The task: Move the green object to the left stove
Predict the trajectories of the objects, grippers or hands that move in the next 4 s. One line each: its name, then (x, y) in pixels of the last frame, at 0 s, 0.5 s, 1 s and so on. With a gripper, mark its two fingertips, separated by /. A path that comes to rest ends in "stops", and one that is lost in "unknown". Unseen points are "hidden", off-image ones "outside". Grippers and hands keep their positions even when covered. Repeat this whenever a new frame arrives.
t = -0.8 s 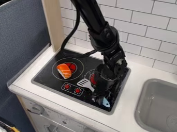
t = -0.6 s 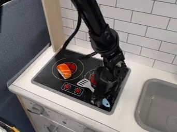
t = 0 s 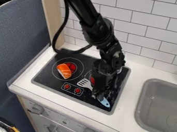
green toy cucumber: (105, 82) (105, 82) (104, 80) (104, 78) (103, 76) (89, 63) (74, 55) (68, 56) (67, 61)
black robot gripper: (94, 98)/(106, 88) (102, 91)/(110, 80) (102, 88)/(108, 79) (101, 86)/(107, 78) (101, 83)/(105, 77) (87, 68)/(92, 63) (73, 59)/(77, 54) (68, 60)/(71, 55) (67, 64)/(69, 60)

